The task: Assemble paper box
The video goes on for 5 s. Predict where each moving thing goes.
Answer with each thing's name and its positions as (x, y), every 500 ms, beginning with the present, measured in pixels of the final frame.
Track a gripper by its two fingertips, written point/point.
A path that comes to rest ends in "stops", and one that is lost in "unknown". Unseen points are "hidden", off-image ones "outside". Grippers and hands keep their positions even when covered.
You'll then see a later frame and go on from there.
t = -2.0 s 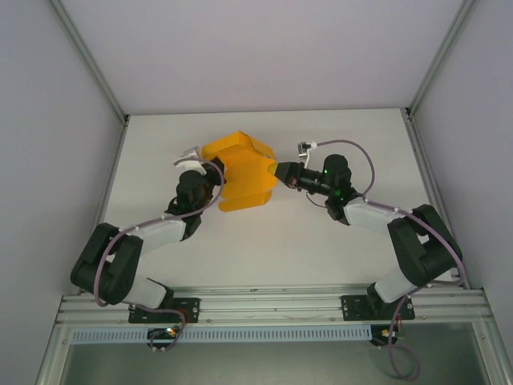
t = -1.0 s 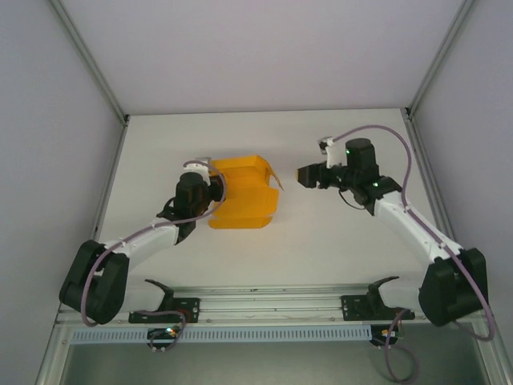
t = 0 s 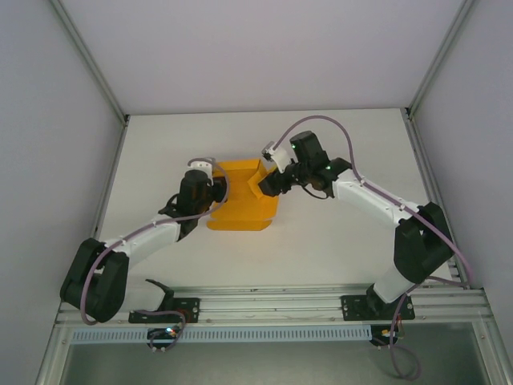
orange paper box: (242, 193) (249, 190) (254, 188) (253, 187) (254, 197) (254, 209) (254, 218) (253, 216) (252, 215) (251, 213) (249, 208)
robot's left gripper: (223, 175)/(224, 175) (228, 178)/(228, 178) (229, 176)/(229, 176) (230, 176)/(230, 176) (222, 174)/(223, 174) (234, 162)/(235, 162) (255, 195)/(255, 196) (253, 194)/(253, 199) (263, 174)/(263, 200) (188, 124)/(219, 131) (166, 196)/(194, 188)
robot's right gripper: (259, 184)/(268, 174) (266, 169)/(275, 162) (277, 159)/(279, 159) (278, 156)/(280, 155) (262, 173)/(286, 161) (301, 159)/(331, 157) (318, 192)/(347, 192) (331, 200)/(360, 203) (330, 205)/(360, 206) (282, 205)/(305, 191) (255, 197)/(260, 192)

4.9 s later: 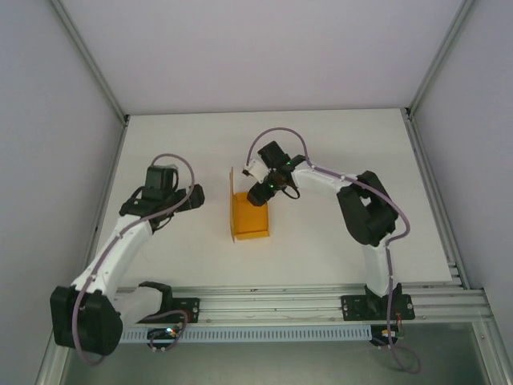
orange paper box: (249, 212) (248, 195) (254, 199) (260, 202) (260, 201) (259, 197) (260, 179) (260, 172) (259, 174) (260, 186) (258, 194)
robot's left gripper: (168, 197)/(196, 189) (165, 192)/(192, 182) (183, 187)/(209, 183) (212, 182)/(236, 197) (224, 174)/(234, 185) (232, 181)/(232, 181) (234, 162)/(234, 162) (239, 157)/(239, 157) (241, 166)/(241, 166) (238, 177)/(251, 176) (220, 170)/(248, 165)
robot's right gripper: (252, 197)/(262, 186) (274, 195)/(275, 195) (276, 210)/(298, 208) (282, 196)/(303, 176) (284, 184)/(291, 168) (285, 178)/(286, 177) (285, 158)/(286, 158) (279, 158)/(279, 158) (279, 166)/(279, 166) (282, 177)/(282, 177) (282, 184)/(282, 184)

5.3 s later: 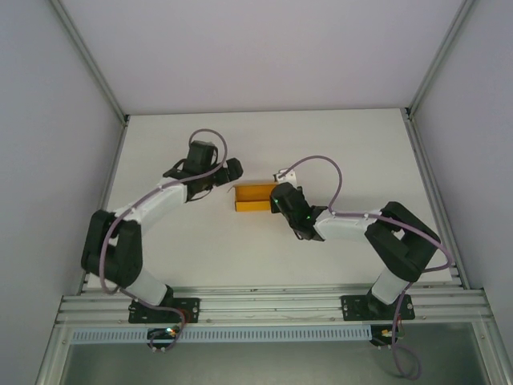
orange paper box: (256, 197) (256, 203) (259, 207) (264, 206) (270, 199) (277, 192) (284, 183) (284, 187) (279, 194) (273, 200) (266, 206)
robot's left gripper: (215, 176)/(239, 166) (232, 195)/(244, 187) (241, 193)/(246, 190) (241, 193)/(244, 191) (237, 192)/(238, 191) (234, 191)/(241, 182) (258, 171)/(278, 193) (259, 181)/(272, 209) (264, 188)/(270, 203) (255, 188)/(259, 199) (250, 207)/(252, 217)
robot's right gripper: (281, 188)/(281, 188) (278, 205)/(282, 204) (283, 225)/(305, 218) (284, 210)/(309, 209) (260, 194)/(277, 198) (266, 187)/(273, 191) (292, 174)/(298, 183) (287, 179)/(292, 190) (284, 183)/(290, 195) (297, 160)/(308, 183) (304, 163)/(325, 155)

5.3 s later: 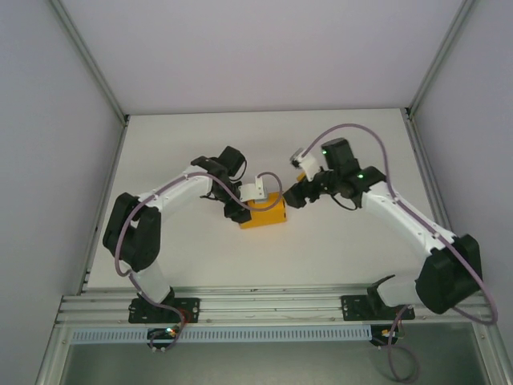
robot's left gripper: (250, 206)/(252, 216) (250, 207)/(251, 217) (250, 207)/(252, 217) (250, 206)/(253, 215) (250, 205)/(253, 215) (251, 188)/(260, 215) (218, 190)/(238, 204) (228, 198)/(233, 201) (230, 197)/(231, 197) (231, 200)/(231, 200) (232, 206)/(232, 206)
robot's right gripper: (285, 194)/(299, 179) (283, 199)/(290, 191) (286, 195)/(286, 194) (284, 193)/(284, 193) (285, 195)/(285, 195) (285, 197)/(285, 196) (283, 196)/(283, 196) (282, 197)/(282, 197) (281, 199)/(281, 199) stops

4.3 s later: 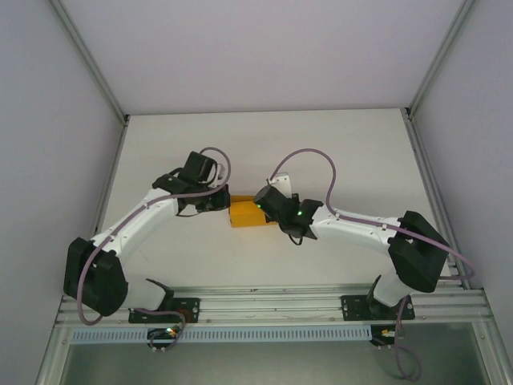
orange paper box: (252, 211) (254, 212) (255, 213) (257, 213) (256, 212) (255, 211) (255, 210) (260, 210) (261, 211) (261, 205) (262, 197)
robot's left gripper: (229, 199)/(229, 199) (231, 202)/(231, 202) (232, 207)/(232, 207) (233, 206)/(233, 206) (230, 206)/(237, 207) (214, 197)/(233, 195) (232, 203)/(237, 201) (232, 200)/(241, 198) (212, 180)/(238, 177) (167, 216)/(193, 205) (164, 215)/(190, 203)
robot's right gripper: (279, 200)/(279, 200) (280, 200)/(280, 200) (279, 210)/(287, 208) (275, 200)/(298, 194) (277, 199)/(292, 198) (277, 201)/(291, 200) (279, 200)/(282, 200) (278, 201)/(288, 201) (259, 195)/(280, 177) (265, 218)/(268, 194) (264, 196)/(264, 185)

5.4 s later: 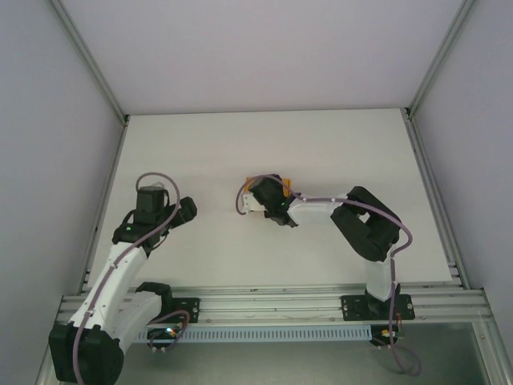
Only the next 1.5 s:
robot's left gripper: (162, 214)/(188, 202) (155, 199)/(182, 187) (147, 201)/(176, 195) (144, 182)/(171, 176)
robot's right gripper: (272, 201)/(270, 180) (275, 214)/(278, 184) (333, 197)/(360, 189) (338, 176)/(365, 174)

